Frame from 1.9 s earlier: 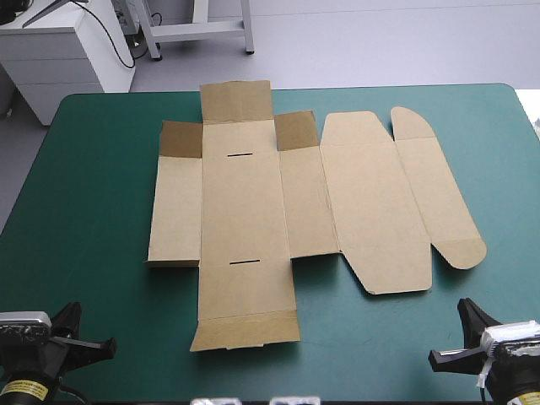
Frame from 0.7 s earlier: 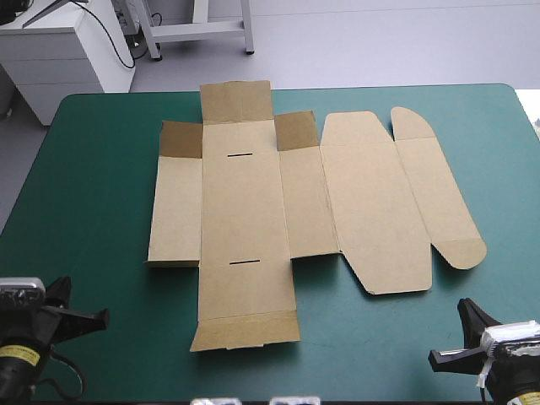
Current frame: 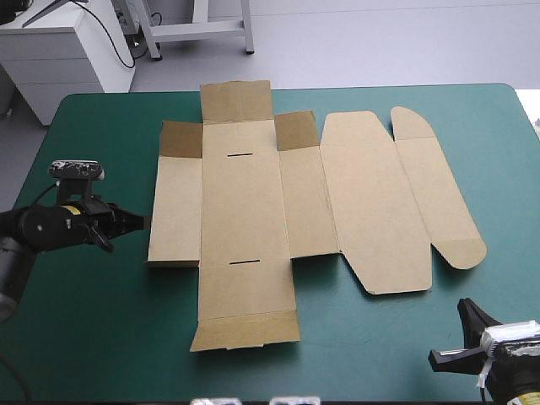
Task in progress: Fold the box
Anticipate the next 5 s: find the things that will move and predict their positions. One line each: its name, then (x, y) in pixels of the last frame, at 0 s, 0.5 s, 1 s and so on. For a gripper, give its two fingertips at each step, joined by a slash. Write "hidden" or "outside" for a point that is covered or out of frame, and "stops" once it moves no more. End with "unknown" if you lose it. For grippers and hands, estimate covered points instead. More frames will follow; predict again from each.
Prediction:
brown cardboard box: (302, 211) (302, 211) (302, 211) (302, 211) (302, 211) (299, 211) (285, 225) (251, 257) (264, 254) (271, 258) (277, 264)
left gripper: (121, 213)/(94, 208) (132, 223)/(119, 219) (155, 222)/(140, 221) (178, 220)/(161, 224) (193, 219)/(178, 224) (180, 216)/(175, 219) (180, 208)/(176, 208) (196, 168)/(194, 165) (222, 154)/(222, 151) (230, 153)/(230, 153) (235, 154)/(235, 159)

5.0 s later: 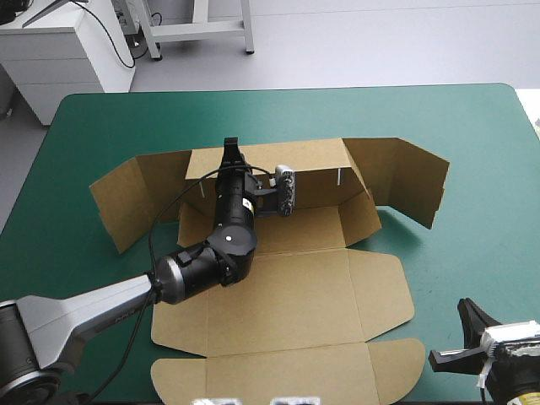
brown cardboard box: (277, 264) (277, 267) (277, 267) (277, 267) (277, 267) (276, 268) (265, 273) (254, 273) (251, 273) (247, 273) (244, 273)
left gripper: (235, 154)/(235, 159) (235, 164)/(235, 170) (235, 164)/(235, 170) (235, 164)/(235, 170) (235, 164)/(235, 170) (235, 164)/(235, 170) (235, 165)/(235, 171) stops
right gripper: (463, 300)/(533, 323) (463, 284)/(531, 301) (442, 157)/(487, 157) (397, 117)/(420, 117) (385, 128)/(396, 128) (385, 143)/(393, 143) (389, 175)/(395, 176) (392, 208)/(398, 210) (401, 230)/(406, 233) (386, 245)/(390, 248) (368, 258)/(371, 261)

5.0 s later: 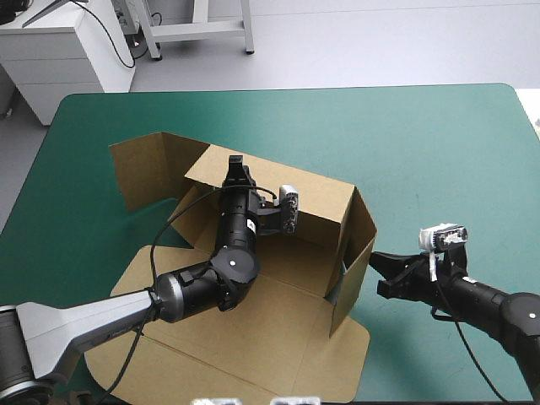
brown cardboard box: (244, 273) (242, 273) (241, 273) (241, 273) (250, 272) (257, 272) (260, 273) (266, 277) (280, 275) (284, 270) (290, 265)
left gripper: (239, 166)/(239, 172) (239, 166)/(239, 172) (238, 166)/(238, 172) (238, 166)/(238, 172) (238, 165)/(238, 171) (238, 165)/(238, 170) (239, 165)/(239, 170) (250, 154)/(247, 190) (265, 163)/(259, 208) (264, 204)/(261, 239) (241, 210)/(253, 257)
right gripper: (370, 257)/(373, 261) (341, 269)/(344, 272) (331, 270)/(335, 272) (321, 267)/(344, 261) (321, 245)/(356, 236) (321, 219)/(362, 212) (340, 209)/(358, 206) (348, 201)/(356, 199) (356, 190)/(362, 188) (356, 181)/(361, 179) (358, 177)/(363, 175)

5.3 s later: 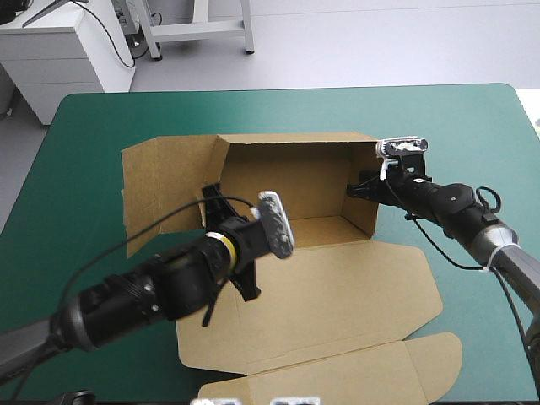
brown cardboard box: (293, 262) (294, 263) (296, 267) (299, 270) (300, 271) (301, 265) (304, 256) (304, 245) (304, 240) stops
left gripper: (213, 189)/(242, 257) (154, 194)/(147, 208) (130, 192)/(123, 202) (106, 191)/(102, 196) (93, 189)/(89, 192) (92, 186)/(89, 190) (92, 185)/(89, 188) (92, 184)/(89, 188) stops
right gripper: (360, 177)/(366, 176) (360, 177)/(366, 176) (364, 180)/(370, 179) (368, 182)/(374, 182) (373, 182)/(379, 181) (376, 179)/(382, 178) (369, 175)/(374, 174) (361, 157)/(370, 157) (358, 147)/(382, 149) (353, 160)/(384, 162) (353, 185)/(376, 186)

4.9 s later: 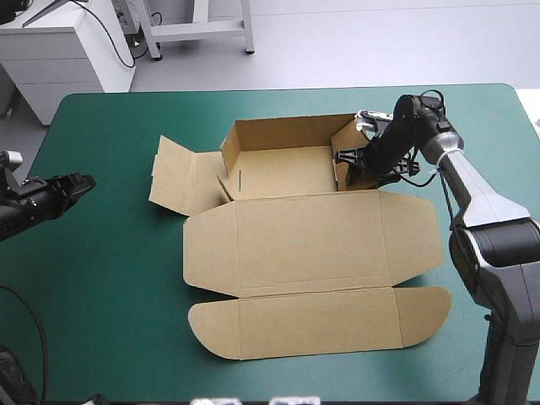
brown cardboard box: (304, 238) (296, 225) (295, 205) (289, 192) (292, 188) (320, 204) (332, 215) (334, 215) (336, 215) (329, 212) (319, 199)
left gripper: (95, 181)/(92, 185) (94, 181)/(91, 184) (108, 178)/(104, 182) (141, 173)/(138, 177) (175, 159)/(172, 164) (206, 136)/(203, 140) (222, 131)/(220, 137) (223, 129)/(222, 141) (225, 127)/(224, 145) (234, 135)/(221, 149) (239, 143)/(216, 152)
right gripper: (349, 183)/(381, 185) (363, 178)/(370, 177) (370, 156)/(377, 155) (377, 138)/(384, 137) (382, 129)/(389, 127) (384, 141)/(391, 139) (387, 149)/(395, 148) (389, 150)/(396, 148) (391, 150)/(398, 149) (376, 143)/(384, 140) (365, 129)/(373, 126)

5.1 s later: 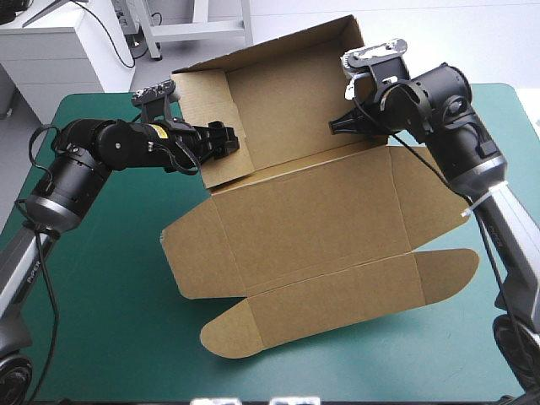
brown cardboard box: (316, 192) (318, 189) (323, 192) (328, 195) (316, 206) (308, 230) (301, 251) (297, 254) stops
left gripper: (238, 145)/(214, 152) (237, 136)/(212, 146) (231, 137)/(211, 145) (222, 142)/(211, 145) (212, 150)/(206, 152) (218, 169)/(212, 169) (224, 185)/(219, 185) (229, 190)/(215, 189) (237, 175)/(203, 174) (227, 105)/(195, 109) (184, 151)/(148, 154)
right gripper: (364, 123)/(372, 121) (369, 122)/(377, 120) (371, 124)/(379, 121) (373, 125)/(380, 122) (367, 140)/(375, 139) (362, 168)/(369, 167) (358, 194)/(363, 193) (351, 200)/(365, 198) (340, 186)/(377, 185) (336, 140)/(375, 139) (339, 164)/(374, 159)

